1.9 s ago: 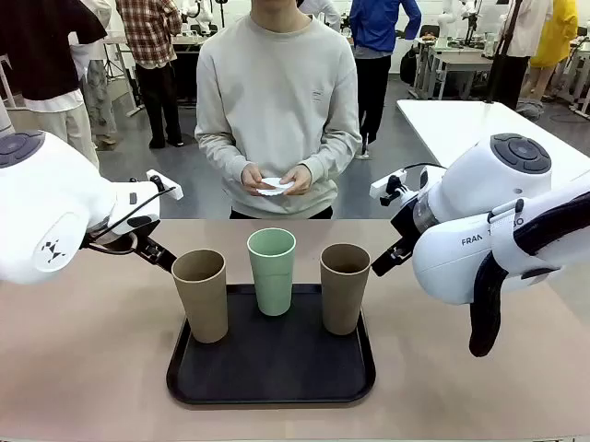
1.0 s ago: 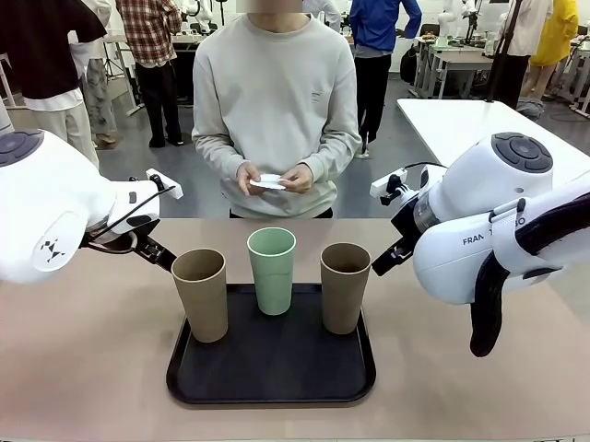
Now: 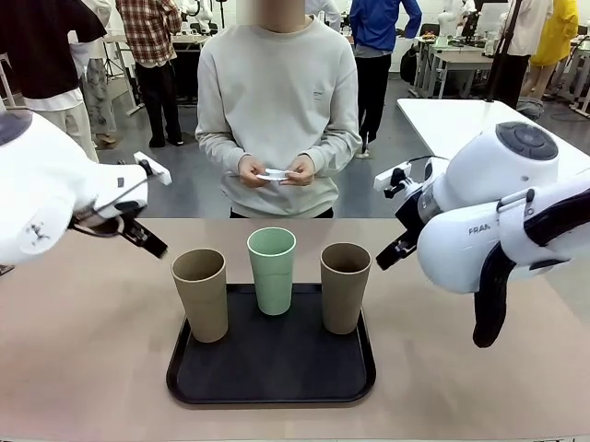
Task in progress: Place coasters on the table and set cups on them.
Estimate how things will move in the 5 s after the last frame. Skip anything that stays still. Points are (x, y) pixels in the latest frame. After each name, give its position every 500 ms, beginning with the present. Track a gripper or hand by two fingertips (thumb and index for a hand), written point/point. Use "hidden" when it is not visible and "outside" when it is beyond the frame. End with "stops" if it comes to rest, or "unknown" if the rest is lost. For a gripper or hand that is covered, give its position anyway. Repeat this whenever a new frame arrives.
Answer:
white paper coaster: (275, 176) (277, 178) (278, 177) (280, 179) (281, 183) (281, 183) (281, 184) (280, 183) (282, 207) (287, 247) (288, 251)
hand on the right: (288, 170)/(284, 178) (289, 171)/(285, 178) (286, 171)/(283, 180) (286, 174)/(285, 183) (289, 177)/(289, 185) (290, 178)/(290, 187) (290, 179)/(291, 188) (291, 180)/(288, 189) (292, 202)/(289, 213) (288, 226)/(292, 239) (277, 206)/(281, 216)
robot's left gripper: (160, 252)/(129, 230) (94, 244)/(64, 218) (70, 247)/(38, 222) (81, 199)/(71, 211) (39, 192)/(31, 222) outside outside stops
robot's right gripper: (415, 243)/(383, 264) (478, 232)/(440, 262) (493, 235)/(452, 269) (508, 234)/(482, 225) (554, 275)/(533, 249) outside outside stops

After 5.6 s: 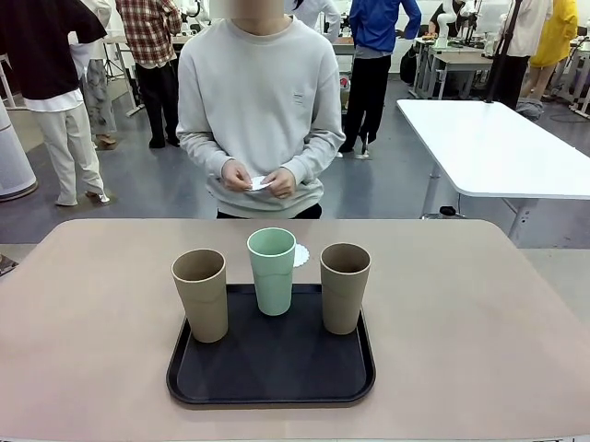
stack of white paper coasters: (259, 183) (255, 184) (256, 185) (278, 185) (291, 183) (283, 179) (280, 176) stops
hand on the left: (250, 182)/(251, 188) (246, 182)/(246, 190) (248, 183)/(247, 192) (272, 183)/(271, 191) (284, 180)/(283, 189) (277, 176)/(276, 185) stops
hand on the right: (264, 181)/(267, 188) (260, 182)/(264, 189) (261, 183)/(267, 191) (284, 184)/(289, 191) (296, 183)/(302, 190) (289, 178)/(293, 185) (286, 175)/(290, 183) stops
robot's left gripper: outside outside outside outside outside (78, 207)/(73, 187) (79, 245)/(82, 217) (78, 246)/(82, 218) (112, 227)/(127, 202) (139, 250)/(155, 225) (130, 258)/(146, 234)

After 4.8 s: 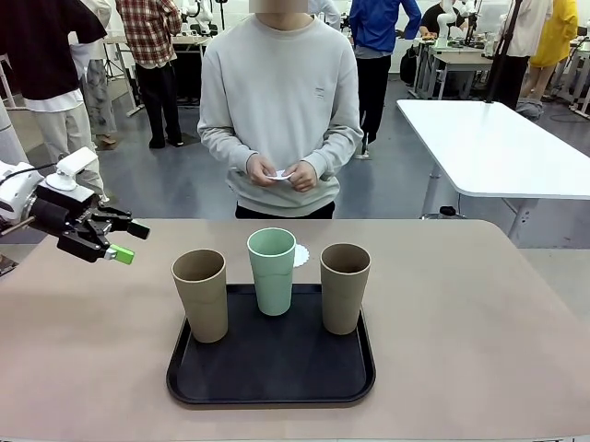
robot's left gripper: (133, 259)/(150, 235) (132, 259)/(148, 235) (135, 264)/(154, 237) (134, 288)/(158, 262) (141, 292)/(164, 262) (155, 301)/(178, 271) (172, 299)/(191, 269) (178, 306)/(197, 278) (179, 315)/(198, 287) (183, 322)/(203, 295) (188, 322)/(207, 295)

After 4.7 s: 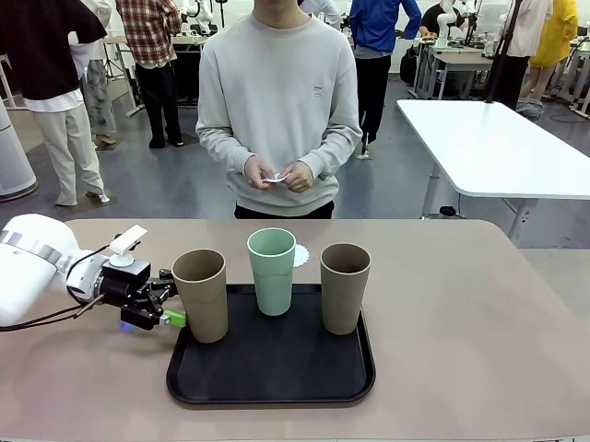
tall brown cup: (202, 294) (204, 294) (205, 295) (206, 297) (207, 298) (208, 298) (209, 296) (208, 275) (203, 229) (199, 189) (230, 155)
robot's left gripper: (185, 322)/(205, 295) (191, 324)/(211, 297) (197, 330)/(218, 302) (198, 335)/(221, 307) (201, 339)/(225, 308) (206, 337)/(229, 306) (227, 325)/(231, 319) (212, 312)/(231, 285) (212, 233)/(227, 206) (214, 227)/(228, 201) (246, 188)/(252, 169)

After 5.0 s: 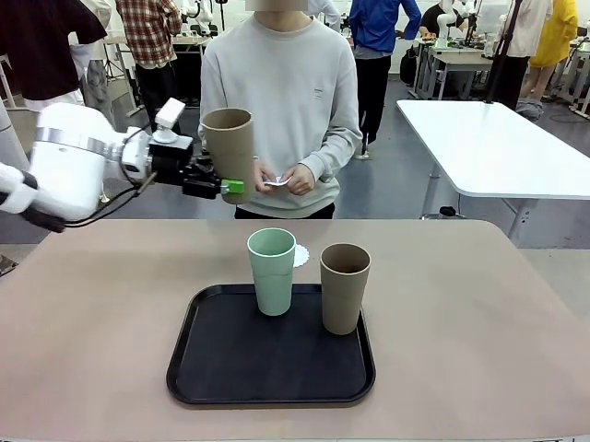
tall brown cup: (230, 155) (275, 168) (275, 174) (276, 181) (278, 189) (283, 199) (287, 209) (287, 217) (287, 223) (287, 225) (287, 228)
robot's left gripper: (246, 188)/(252, 169) (286, 198)/(290, 181) (291, 201)/(294, 186) (291, 204)/(294, 188) (289, 219)/(294, 201) (299, 228)/(303, 211) (297, 235)/(301, 220) (295, 244)/(299, 228) (295, 249)/(299, 233) (295, 251)/(300, 235) (294, 256)/(301, 239)

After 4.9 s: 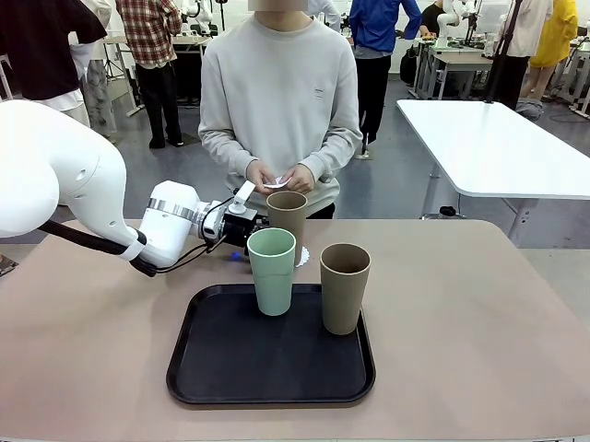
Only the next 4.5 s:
robot's left gripper: (294, 255)/(300, 239) (295, 255)/(301, 237) (295, 253)/(302, 236) (294, 255)/(301, 236) (293, 256)/(301, 235) (292, 254)/(300, 233) (290, 252)/(298, 232) (289, 252)/(297, 233) (287, 252)/(296, 233) (279, 249)/(288, 230)

